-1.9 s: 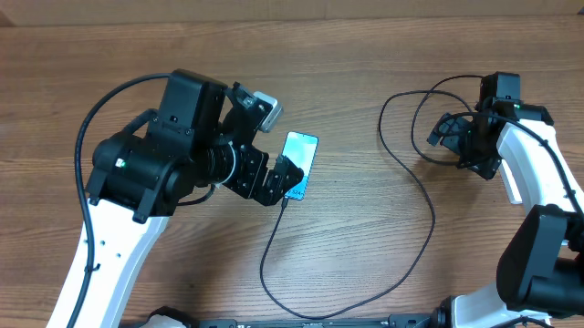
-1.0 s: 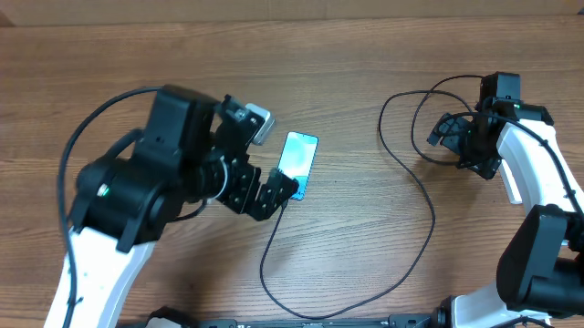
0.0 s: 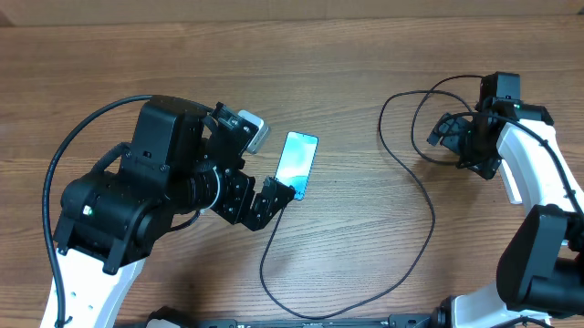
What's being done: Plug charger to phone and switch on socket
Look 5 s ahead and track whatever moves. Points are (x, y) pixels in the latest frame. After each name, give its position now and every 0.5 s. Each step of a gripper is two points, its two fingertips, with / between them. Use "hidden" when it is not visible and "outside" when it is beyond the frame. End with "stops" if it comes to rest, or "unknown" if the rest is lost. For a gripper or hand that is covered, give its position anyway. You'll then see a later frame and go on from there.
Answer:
robot's left gripper: (243, 166)/(287, 193) (241, 175)/(285, 201) (256, 192)/(293, 214) (264, 205)/(295, 229) (263, 212)/(292, 237) (260, 217)/(289, 246) (258, 221)/(286, 256) (233, 193)/(272, 227) (198, 189)/(243, 207) (175, 188)/(224, 198) (168, 189)/(218, 197)

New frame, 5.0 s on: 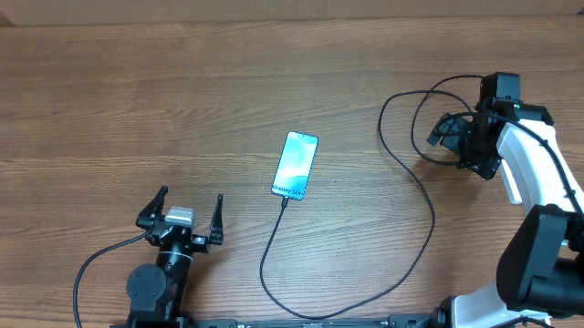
robot's right gripper: (433, 141)/(470, 165) (433, 141)/(470, 165) (433, 140)/(471, 164) (453, 117)/(493, 143) (443, 138)/(483, 162) (417, 188)/(452, 209) (416, 175)/(450, 194) (416, 175)/(449, 194) (409, 185)/(441, 198) (408, 197)/(440, 210) (408, 203)/(441, 217)

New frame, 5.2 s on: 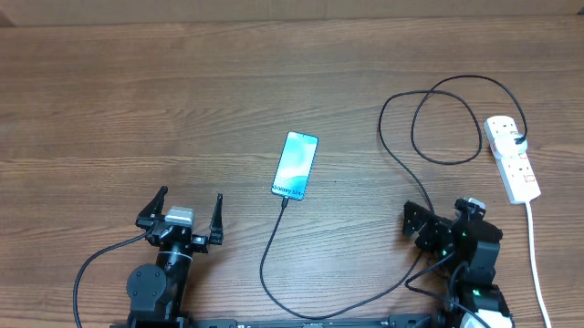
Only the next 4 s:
robot's right gripper: (409, 205)/(442, 219) (406, 202)/(440, 213) (412, 192)/(446, 201) (417, 185)/(453, 191) (427, 181)/(466, 182) stops

